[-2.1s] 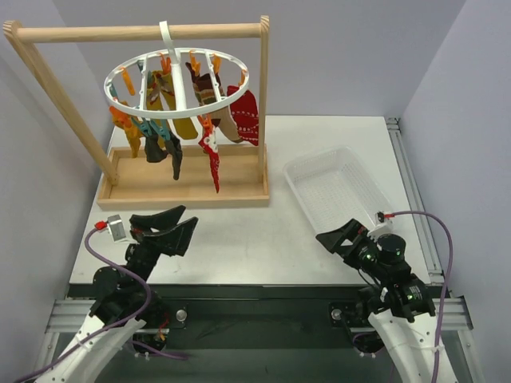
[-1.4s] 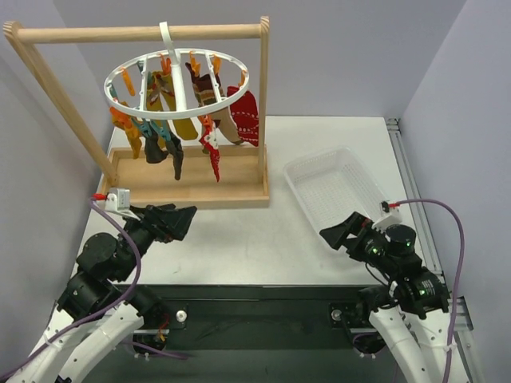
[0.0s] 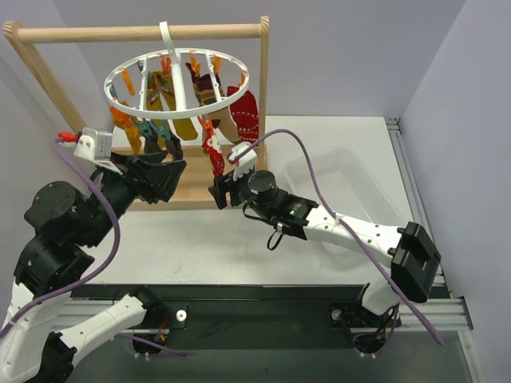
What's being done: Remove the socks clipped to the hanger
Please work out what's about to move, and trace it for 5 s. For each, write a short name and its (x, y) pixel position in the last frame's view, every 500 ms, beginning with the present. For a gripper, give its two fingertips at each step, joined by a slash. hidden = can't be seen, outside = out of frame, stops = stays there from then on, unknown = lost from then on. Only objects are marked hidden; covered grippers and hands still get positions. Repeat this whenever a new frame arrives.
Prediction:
red Santa sock: (213, 152) (209, 156) (214, 161) (219, 165) (220, 167) (219, 171) (249, 184) (320, 184) (346, 215) (345, 224) (346, 223)
robot's left gripper: (163, 154)/(185, 160) (172, 156)/(193, 164) (182, 145)/(207, 149) (187, 130)/(210, 129) (195, 124)/(219, 120) (202, 123)/(218, 121) (210, 118)/(211, 118) (198, 124)/(211, 124) (189, 131)/(213, 136) (125, 144)/(154, 149) (109, 151)/(138, 155)
robot's right gripper: (210, 188)/(228, 176) (206, 182)/(208, 181) (210, 190)/(213, 188) (213, 193)/(216, 191) (212, 196)/(215, 194) (210, 200)/(213, 198) (223, 203)/(226, 201) (325, 181)/(328, 181) (345, 210)/(353, 213) (314, 205)/(333, 206) (211, 198)/(231, 188)

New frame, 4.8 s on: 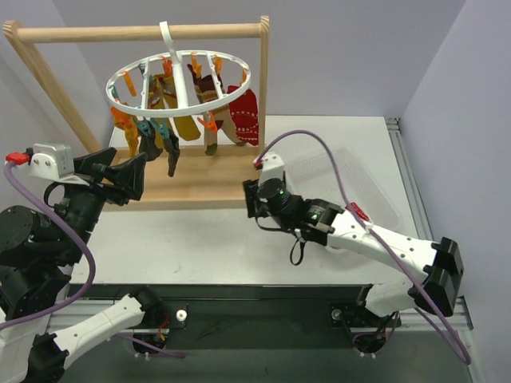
dark brown sock A: (172, 152) (172, 154) (174, 154) (180, 156) (188, 158) (192, 158) (196, 164) (196, 168) (224, 172) (292, 178) (338, 206)
robot's left gripper: (114, 148)/(144, 152) (101, 155)/(130, 159) (100, 159)/(130, 164) (122, 154)/(151, 159) (154, 137)/(181, 136) (159, 134)/(184, 130) (166, 135)/(189, 129) (172, 131)/(191, 126) (182, 126)/(188, 124) (185, 127)/(192, 125) (190, 125)/(196, 123)
robot's right gripper: (248, 199)/(266, 193) (172, 181)/(195, 167) (168, 168)/(178, 163) (174, 172)/(178, 170) (187, 174)/(190, 172) (189, 178)/(192, 176) (194, 180)/(197, 177) (192, 185)/(195, 183) (201, 189)/(204, 187) (290, 177)/(293, 177) (339, 204)/(342, 206)

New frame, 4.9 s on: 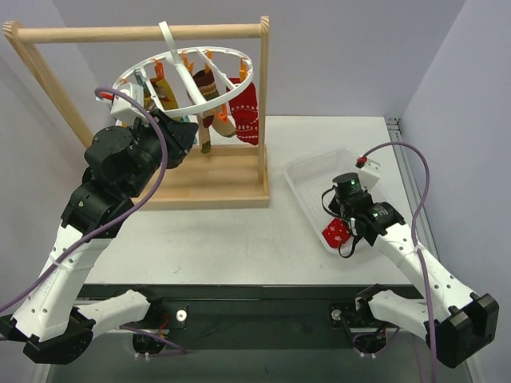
robot's left gripper: (189, 125)/(195, 123) (193, 122)/(199, 121) (196, 125)/(202, 124) (198, 125)/(204, 124) (198, 125)/(204, 124) (195, 121)/(201, 120) (195, 121)/(201, 120) (195, 117)/(200, 115) (189, 133)/(208, 132) (166, 126)/(193, 131) (127, 128)/(157, 130)
robot's right gripper: (336, 199)/(339, 201) (326, 209)/(346, 215) (254, 193)/(275, 188) (180, 183)/(200, 170) (173, 173)/(193, 159) (168, 168)/(188, 153) (166, 170)/(186, 154) (165, 164)/(183, 150) (168, 172)/(186, 157) (167, 168)/(189, 151) (159, 154)/(177, 142)

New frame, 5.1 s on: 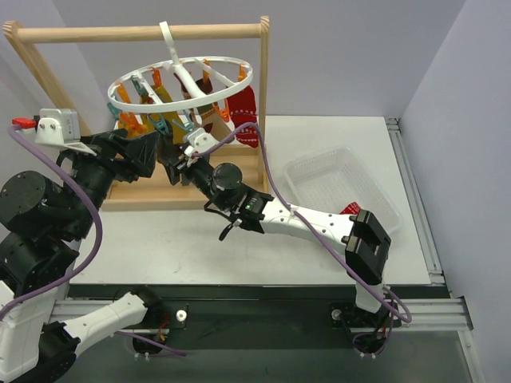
white round clip hanger: (180, 84) (180, 84) (181, 84) (183, 83) (184, 82) (186, 82) (187, 80) (188, 79) stops
dark brown sock B: (166, 148) (176, 151) (183, 154) (184, 158) (184, 160) (189, 164) (232, 183) (288, 207) (337, 227) hidden hidden
mustard orange sock A: (139, 136) hidden hidden hidden hidden hidden hidden hidden (172, 153) stops
red patterned sock: (244, 115) (244, 115) (244, 115) (244, 111) (242, 108) (243, 105) (241, 103) (239, 101) (237, 100) stops
robot's left gripper: (126, 129)/(156, 130) (141, 135)/(170, 136) (165, 126)/(185, 125) (158, 126)/(176, 119) (155, 126)/(172, 117) (172, 125)/(179, 122) (175, 123)/(182, 120) (183, 122)/(190, 120) (194, 119)/(201, 117) (199, 117)/(205, 115) (200, 118)/(207, 116)
robot's right gripper: (160, 156)/(175, 145) (172, 157)/(175, 155) (185, 156)/(188, 154) (187, 166)/(190, 164) (187, 168)/(190, 166) (189, 173)/(192, 171) (220, 175)/(223, 174) (324, 184)/(327, 185) (339, 206)/(348, 211) (299, 193)/(322, 197) (212, 178)/(234, 171)

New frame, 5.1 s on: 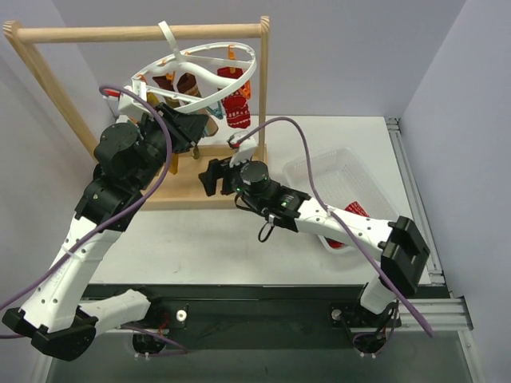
mustard orange sock A: (172, 155) (170, 156) (172, 156) (172, 155) hidden (186, 148) (185, 150) (184, 151) (186, 160) (218, 187) (310, 183)
robot's left gripper: (200, 118)/(207, 116) (200, 118)/(206, 116) (199, 117)/(205, 115) (198, 119)/(205, 117) (187, 134)/(205, 136) (148, 133)/(169, 132) (157, 131)/(177, 126) (156, 134)/(176, 128) (160, 127)/(169, 124) (162, 126)/(170, 123) (173, 122)/(180, 119)
robot's right gripper: (200, 175)/(223, 167) (168, 180)/(189, 167) (170, 168)/(181, 162) (176, 166)/(179, 164) (188, 163)/(191, 162) (192, 164)/(195, 163) (192, 169)/(195, 168) (193, 172)/(196, 171) (197, 177)/(200, 175) (230, 178)/(233, 177) (321, 181)/(324, 182)

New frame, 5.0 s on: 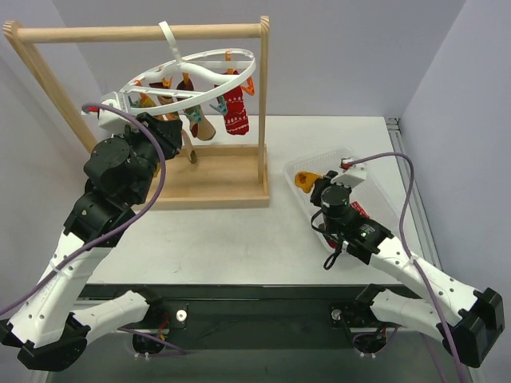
white round clip hanger: (187, 81) (191, 77) (190, 73) (193, 66) (194, 67) (194, 68) (191, 74) stops
mustard orange sock A: (308, 182) (335, 205) (332, 217) hidden (332, 217) hidden hidden (332, 217) stops
red patterned sock: (232, 104) (221, 99) (205, 86) (208, 76) (205, 79) (207, 80) (204, 88) (204, 91) stops
robot's left gripper: (171, 123)/(179, 120) (199, 118)/(206, 116) (218, 119)/(224, 118) (226, 119)/(232, 117) (227, 121)/(233, 119) (227, 120)/(234, 119) (225, 123)/(236, 122) (172, 128)/(188, 128) (176, 135)/(192, 130) (172, 133)/(189, 126) (182, 126)/(190, 123)
robot's right gripper: (317, 180)/(320, 181) (345, 205)/(348, 206) (326, 205)/(348, 212) (254, 188)/(276, 180) (194, 174)/(214, 159) (187, 161)/(195, 154) (190, 157)/(192, 155) (196, 159)/(199, 157) (195, 163)/(197, 161) (195, 164)/(198, 162) (200, 168)/(202, 166)

